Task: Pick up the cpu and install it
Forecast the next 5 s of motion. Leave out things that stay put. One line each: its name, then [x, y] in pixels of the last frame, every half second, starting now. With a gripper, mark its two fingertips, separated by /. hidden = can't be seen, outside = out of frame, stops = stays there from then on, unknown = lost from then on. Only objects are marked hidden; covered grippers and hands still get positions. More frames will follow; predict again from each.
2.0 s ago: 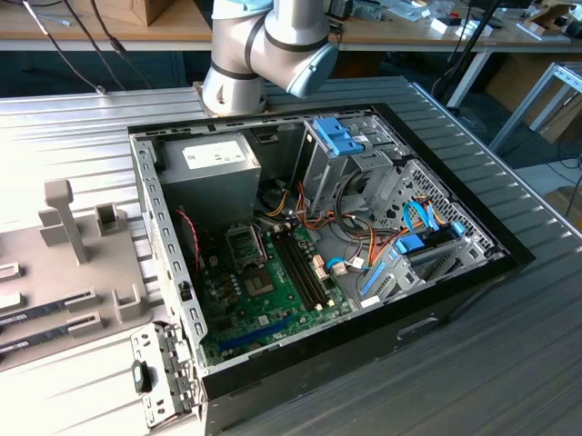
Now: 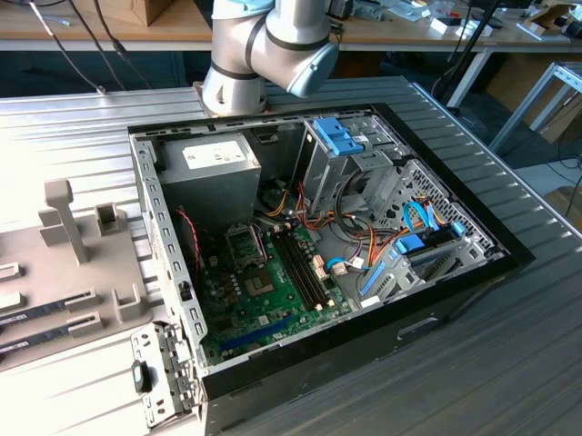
gripper: outside outside outside outside outside outside [2, 165]/outside [10, 164]/outside [16, 164]/outside [20, 163]/outside [24, 163]/outside

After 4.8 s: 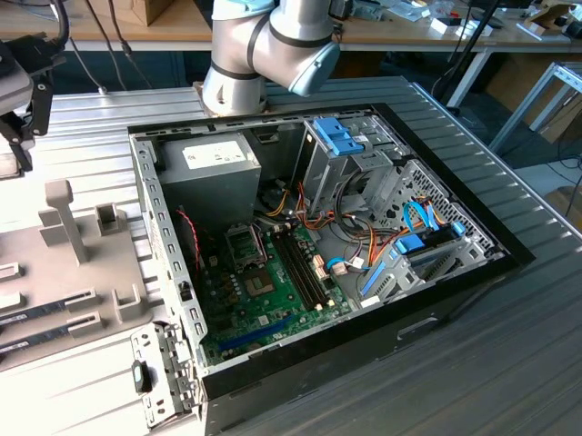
silver square CPU: [5, 166] [6, 165] [9, 165] [12, 165] [16, 164] [21, 164] [25, 164] [31, 163] [36, 163] [41, 162] [46, 162]
gripper: [23, 163]/outside [27, 162]/outside [31, 162]/outside [35, 161]/outside [39, 161]/outside [44, 160]/outside [48, 160]/[4, 167] [52, 159]/[8, 166] [57, 159]/[13, 165] [63, 158]/[19, 165] [68, 157]/[25, 164]

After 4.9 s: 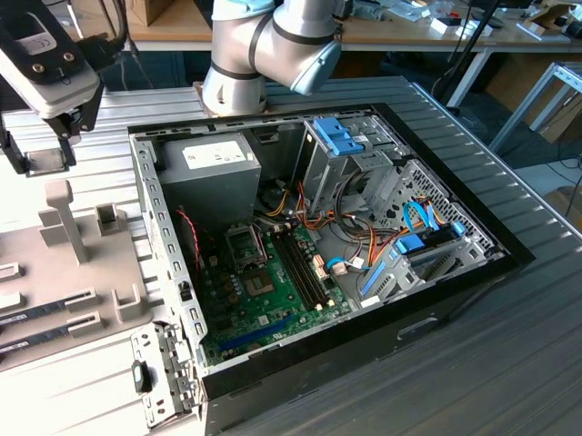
silver square CPU: [45, 162] [51, 161] [57, 160] [62, 160] [66, 159] [71, 159] [78, 158] [83, 157] [90, 157] [97, 156] [105, 155]
gripper: [67, 158]/[23, 164] [73, 157]/[30, 163] [78, 156]/[35, 163] [83, 156]/[41, 162] [87, 155]/[45, 161] [92, 155]/[50, 161] [98, 154]/[57, 160] [102, 153]/[62, 160] [109, 153]/[69, 159] [115, 152]/[76, 158] [123, 151]/[84, 157]

